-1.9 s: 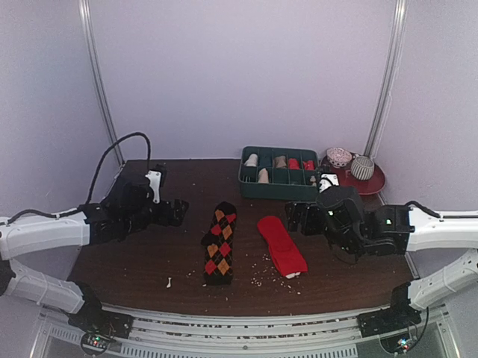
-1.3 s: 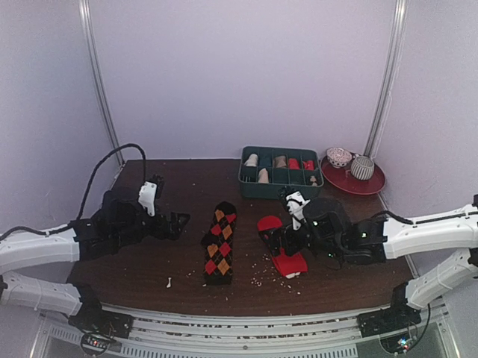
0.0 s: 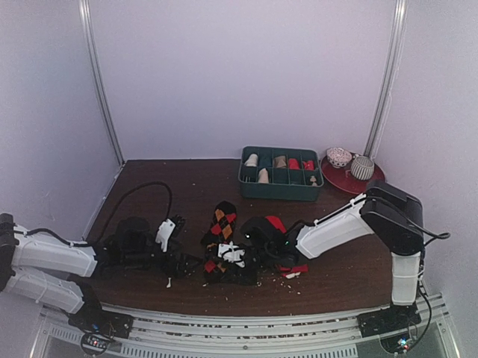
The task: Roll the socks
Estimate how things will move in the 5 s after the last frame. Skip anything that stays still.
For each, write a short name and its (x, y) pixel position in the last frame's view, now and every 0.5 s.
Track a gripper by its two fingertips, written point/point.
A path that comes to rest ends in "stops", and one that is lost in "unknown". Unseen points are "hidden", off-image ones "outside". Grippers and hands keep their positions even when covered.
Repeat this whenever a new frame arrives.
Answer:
black, red and orange argyle socks: (220, 243) (225, 249) (228, 252) (229, 252) (230, 251) (230, 252) (230, 252) (232, 253) stops
left gripper: (193, 273)/(204, 260) (203, 281)/(208, 269) (220, 291)/(223, 277) (224, 288)/(225, 280) (225, 285)/(227, 281) (227, 286)/(228, 282) (227, 286)/(228, 282) (217, 283)/(221, 277) (210, 282)/(216, 273) (225, 290)/(227, 277) (233, 288)/(235, 276)
right gripper: (220, 282)/(220, 276) (221, 281)/(220, 275) (228, 283)/(225, 278) (229, 283)/(226, 278) (234, 283)/(232, 278) (239, 289)/(237, 280) (240, 296)/(238, 284) (239, 291)/(237, 282) stops

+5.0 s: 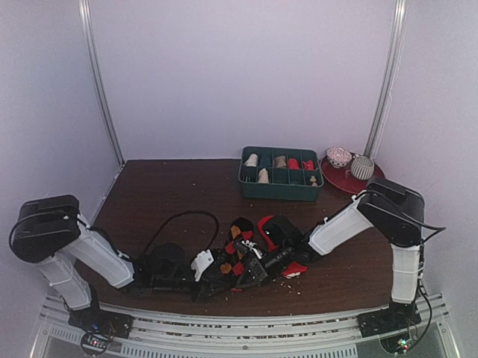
left gripper: (233, 288)/(235, 276) (234, 282)/(235, 277) (226, 283)/(228, 278) (226, 283)/(228, 278) (226, 283)/(228, 278) (226, 283)/(228, 278) (222, 282)/(226, 274) (212, 282)/(219, 271) (215, 288)/(219, 279) (227, 285)/(231, 274) (226, 281)/(229, 274)
right gripper: (238, 287)/(235, 283) (239, 287)/(237, 283) (249, 289)/(249, 280) (248, 297)/(246, 285) (247, 305)/(242, 290) (245, 299)/(241, 286) (241, 290)/(239, 280) (237, 283)/(236, 277) (238, 283)/(236, 277) (239, 283)/(237, 277) (248, 288)/(248, 280)

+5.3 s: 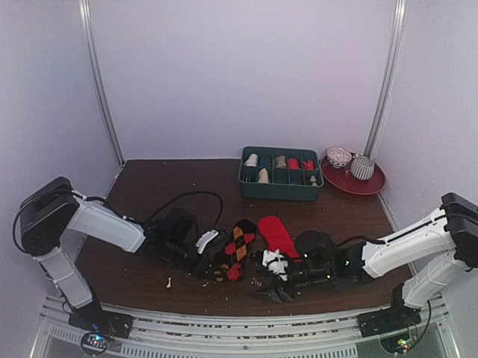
left gripper: (221, 279)/(226, 274) (221, 280)/(226, 275) (221, 280)/(226, 275) (220, 274)/(226, 269) (219, 268)/(227, 259) (228, 276)/(231, 262) (233, 273)/(236, 266) stops
right gripper: (255, 293)/(258, 282) (252, 298)/(247, 283) (248, 299)/(243, 284) (242, 291)/(238, 279) (236, 280)/(233, 274) (237, 280)/(234, 273) (240, 280)/(237, 273) (246, 285)/(244, 276) (252, 292)/(252, 279) (254, 296)/(250, 282) (259, 287)/(252, 274)

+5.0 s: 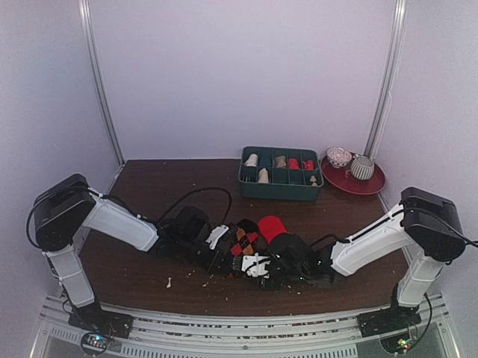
right gripper: (259, 287)/(252, 274) (249, 281)/(246, 270) (240, 275)/(239, 267) (241, 276)/(239, 269) (245, 276)/(243, 269) (257, 270)/(250, 263) (287, 249)/(270, 237) (304, 247)/(293, 227) (264, 288)/(257, 272) (253, 284)/(250, 269) (251, 281)/(248, 267)

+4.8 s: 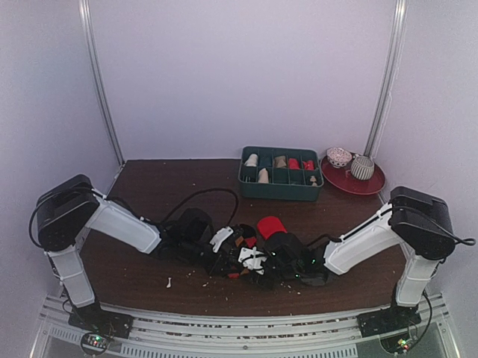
black, red and orange argyle socks: (242, 253) (242, 253) (242, 252) (246, 251) (246, 253) (247, 255) (249, 256) (243, 262) stops
left gripper: (240, 271)/(242, 266) (240, 271)/(242, 266) (237, 271)/(240, 266) (224, 270)/(230, 263) (236, 271)/(234, 260) (241, 274)/(242, 265) (240, 272)/(242, 266) (233, 283)/(238, 277) (233, 283)/(238, 277) (233, 283)/(238, 277) (226, 281)/(230, 270)
right gripper: (250, 282)/(248, 268) (252, 280)/(249, 267) (248, 274)/(248, 265) (249, 271)/(247, 265) (249, 272)/(246, 266) (250, 274)/(248, 268) (254, 274)/(252, 267) (242, 289)/(248, 278) (251, 300)/(249, 283) (252, 298)/(248, 281) (241, 285)/(240, 277)

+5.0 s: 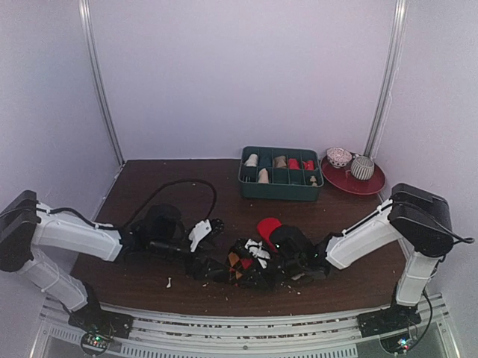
left gripper: (226, 280)/(229, 269) (232, 287)/(233, 277) (230, 288)/(232, 277) (235, 285)/(237, 278) (238, 284)/(239, 278) (238, 284)/(239, 278) (228, 284)/(232, 268) (229, 285)/(232, 266) (229, 282)/(231, 270) (211, 289)/(217, 281) (221, 295)/(223, 287)
right gripper: (240, 283)/(239, 277) (238, 287)/(237, 281) (239, 288)/(238, 281) (246, 289)/(245, 282) (254, 296)/(257, 284) (254, 301)/(250, 286) (242, 285)/(242, 276) (238, 282)/(239, 274) stops

